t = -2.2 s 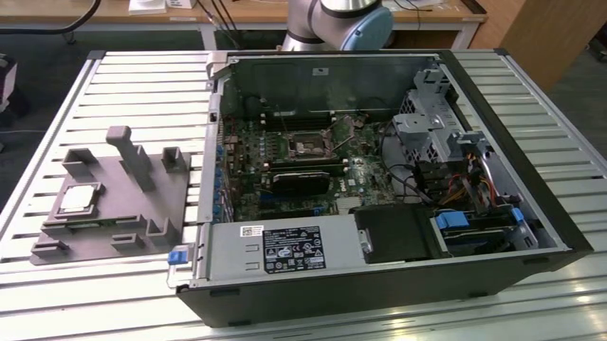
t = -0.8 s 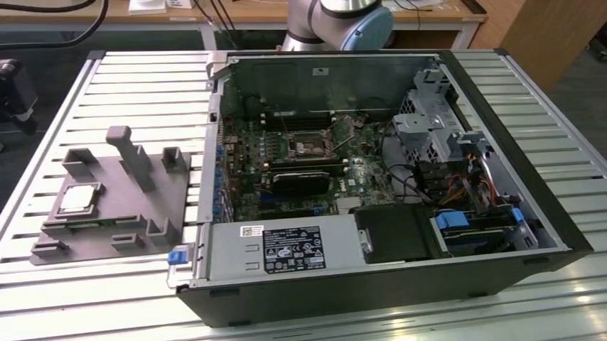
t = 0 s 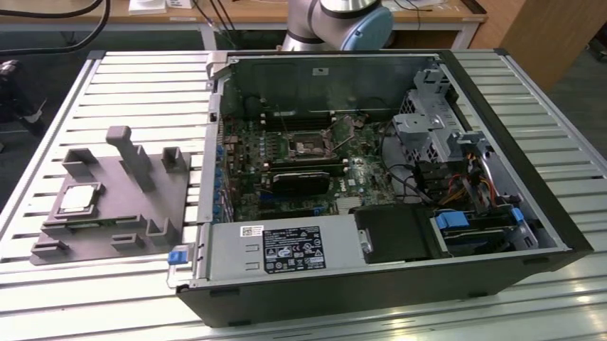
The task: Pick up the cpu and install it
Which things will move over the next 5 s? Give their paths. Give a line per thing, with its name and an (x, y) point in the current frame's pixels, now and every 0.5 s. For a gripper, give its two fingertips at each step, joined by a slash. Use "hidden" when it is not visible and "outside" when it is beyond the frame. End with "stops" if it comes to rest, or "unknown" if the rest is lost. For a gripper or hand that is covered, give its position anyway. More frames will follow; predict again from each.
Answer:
gripper: (46, 141)/outside (48, 143)/(1, 143) (49, 144)/(2, 145) (50, 146)/(4, 146) (51, 147)/(5, 147) (52, 148)/(7, 149) (54, 150)/(8, 150) (55, 151)/(9, 151) (56, 152)/(11, 153) stops

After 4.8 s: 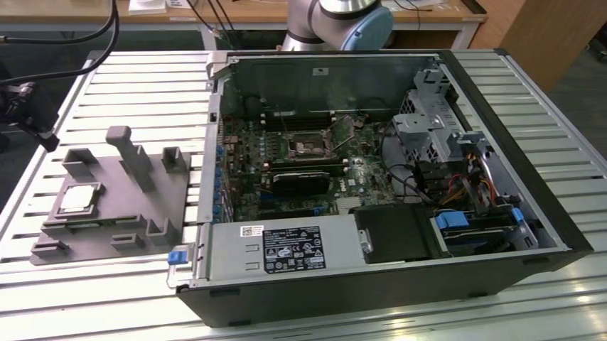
gripper: (58, 154)/(13, 155) (58, 155)/(13, 155) (58, 155)/(14, 156) (59, 156)/(14, 156) (60, 157)/(16, 157) (61, 159)/(17, 159) (65, 162)/(21, 163) (67, 164)/(23, 166) (68, 165)/(24, 167) (70, 166)/(26, 169) (72, 169)/(28, 171)

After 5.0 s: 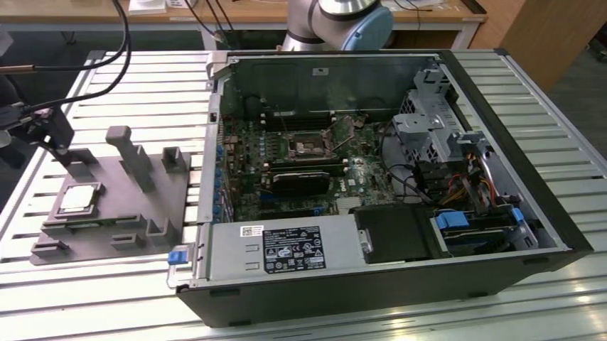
gripper: (72, 169)/(28, 171) (73, 171)/(31, 173) (76, 175)/(34, 178) (79, 179)/(37, 181) (80, 181)/(38, 184) (82, 183)/(40, 186) (82, 184)/(41, 187) (83, 184)/(42, 187) stops

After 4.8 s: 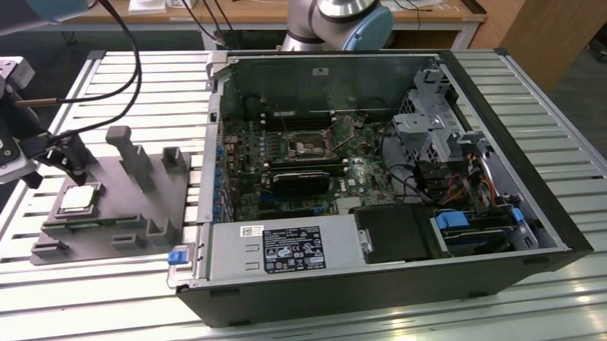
gripper: (85, 187)/(45, 190) (88, 188)/(47, 191) (91, 191)/(51, 194) (94, 194)/(54, 197) (96, 196)/(57, 200) (98, 198)/(59, 202) (98, 200)/(60, 203) (97, 201)/(63, 204) (98, 202)/(64, 205) stops

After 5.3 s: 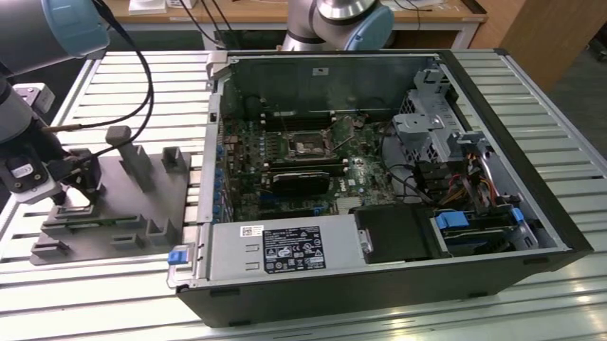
silver square CPU: (78, 197) (75, 194) (74, 193) (73, 192) (73, 191) (72, 190) (71, 190) (71, 189) (69, 188) stops
gripper: (96, 202)/(68, 205) (94, 200)/(66, 203) (93, 199)/(65, 202) (92, 198)/(64, 200) (92, 198)/(63, 200) (91, 197)/(63, 200) (91, 197)/(63, 199) (90, 196)/(62, 198) stops

